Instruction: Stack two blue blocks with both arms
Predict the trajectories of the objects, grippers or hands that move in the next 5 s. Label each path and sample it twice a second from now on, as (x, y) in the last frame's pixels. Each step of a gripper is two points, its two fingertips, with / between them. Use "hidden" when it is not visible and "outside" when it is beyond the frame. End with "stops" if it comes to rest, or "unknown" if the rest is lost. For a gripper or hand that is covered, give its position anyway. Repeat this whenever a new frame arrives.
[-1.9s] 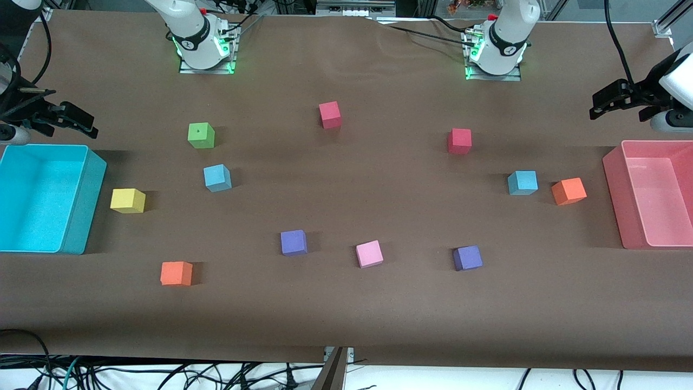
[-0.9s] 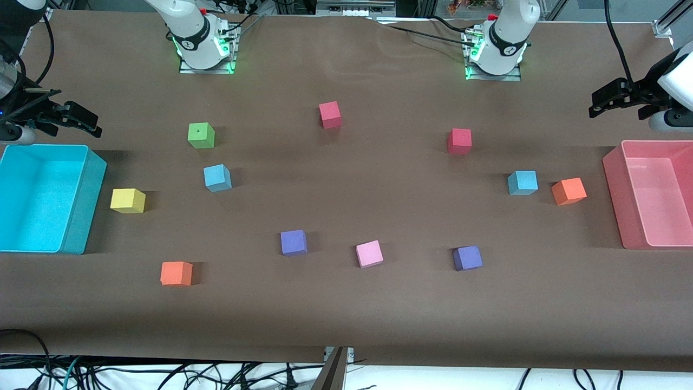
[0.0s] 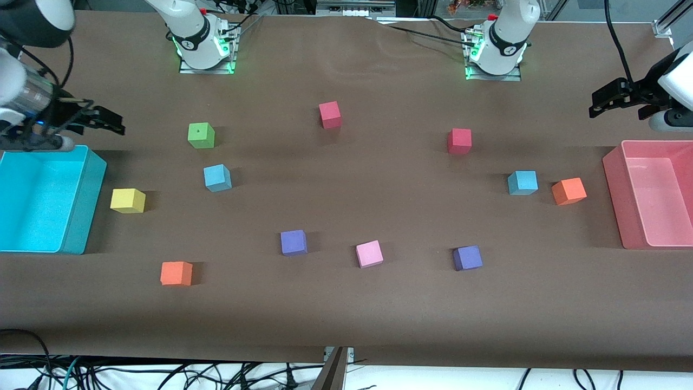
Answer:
light blue block: (218, 178) (218, 178) (218, 178) (218, 178) (219, 179) (266, 180) (313, 190) (348, 198) stops
robot's left gripper: (592, 113)/(638, 114) (592, 113)/(638, 114) (592, 113)/(637, 114) (592, 113)/(637, 114) (592, 113)/(637, 114) (592, 113)/(637, 114) (592, 113)/(637, 114) (591, 113)/(637, 114) (579, 130)/(622, 131) (543, 173)/(582, 176) (518, 192)/(549, 196)
robot's right gripper: (85, 132)/(123, 132) (151, 158)/(184, 154) (190, 178)/(219, 172) (203, 181)/(230, 175) (212, 183)/(229, 179) (246, 177)/(265, 175) (328, 185)/(347, 184) (339, 199)/(356, 199) (335, 201)/(363, 200) (320, 191)/(351, 184) (314, 189)/(340, 174)

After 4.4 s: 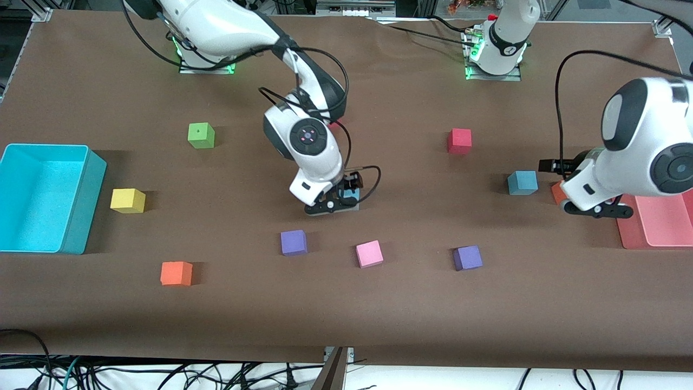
robot's left gripper: (546, 167)/(585, 169) (521, 193)/(553, 197) (516, 184)/(545, 186) (512, 181)/(539, 182) (512, 184)/(530, 186) (508, 188)/(527, 190) (448, 181)/(469, 183) (362, 177)/(381, 176) (345, 191)/(364, 189) (339, 187)/(357, 185) (335, 189)/(358, 186)
robot's right gripper: (322, 196)/(352, 191) (314, 187)/(340, 173) (315, 196)/(336, 176) (319, 198)/(336, 176) (334, 199)/(347, 175) stops

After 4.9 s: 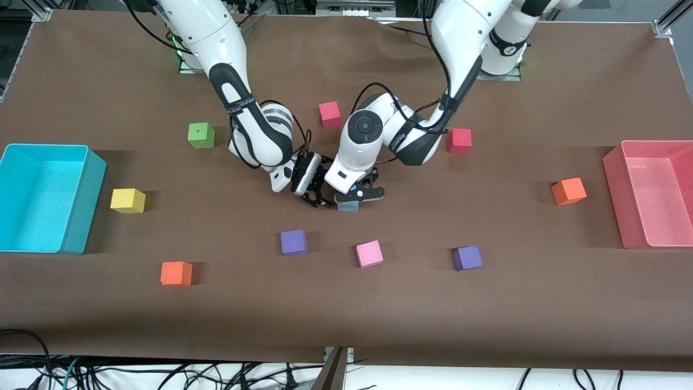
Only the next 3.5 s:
robot's left gripper: (337, 188)/(357, 185) (331, 190)/(360, 187) (368, 206)/(399, 201) (475, 184)/(511, 182) (572, 154)/(610, 155) (572, 142)/(611, 144) (580, 126)/(621, 128) (579, 125)/(621, 127)
robot's right gripper: (333, 203)/(346, 178) (333, 203)/(346, 179) (318, 193)/(332, 169) (296, 175)/(309, 151) (239, 161)/(257, 142) (173, 154)/(202, 143) (81, 154)/(121, 148) (50, 136)/(91, 139)

